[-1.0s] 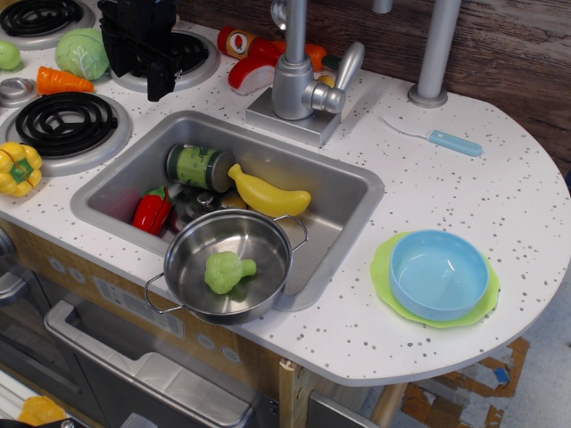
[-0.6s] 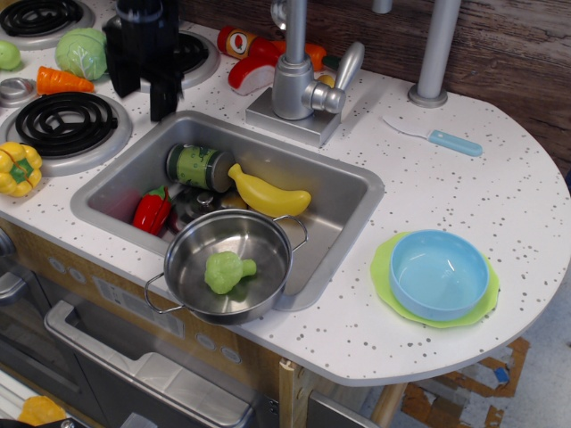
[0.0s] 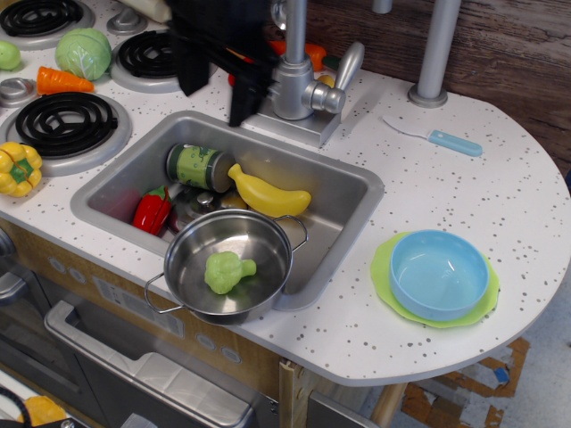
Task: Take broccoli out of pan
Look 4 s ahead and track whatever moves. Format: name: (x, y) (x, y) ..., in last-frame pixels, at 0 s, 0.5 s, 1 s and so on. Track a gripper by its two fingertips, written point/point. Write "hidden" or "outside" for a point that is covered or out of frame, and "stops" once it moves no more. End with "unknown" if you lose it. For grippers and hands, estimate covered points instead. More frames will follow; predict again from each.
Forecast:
green toy broccoli: (227, 271) (227, 271) (227, 271) (223, 271) (219, 272) (214, 272) (291, 198) (401, 165) (420, 181)
black robot gripper: (188, 94)/(236, 125) (205, 192)/(259, 224) (198, 237)/(252, 270) (194, 247)/(246, 277) (190, 258)/(240, 283) (186, 268)/(233, 289) (261, 201)/(309, 222) (367, 164)/(416, 183) (376, 160)/(427, 182)

